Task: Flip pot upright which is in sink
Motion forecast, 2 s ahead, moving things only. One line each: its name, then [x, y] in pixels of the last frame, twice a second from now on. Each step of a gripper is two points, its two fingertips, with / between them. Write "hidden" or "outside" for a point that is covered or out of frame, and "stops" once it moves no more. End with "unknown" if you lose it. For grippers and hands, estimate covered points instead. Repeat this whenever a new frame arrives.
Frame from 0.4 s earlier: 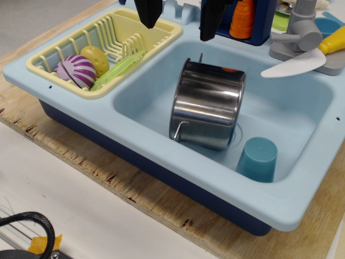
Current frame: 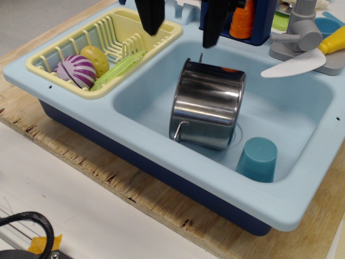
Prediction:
stainless steel pot: [207, 104] [207, 104] [207, 104] [215, 105] [223, 106]
black robot gripper: [153, 35]/[208, 47] [150, 57]/[199, 53] [162, 79]/[208, 65] [184, 85]/[220, 76] [206, 91]/[233, 88]

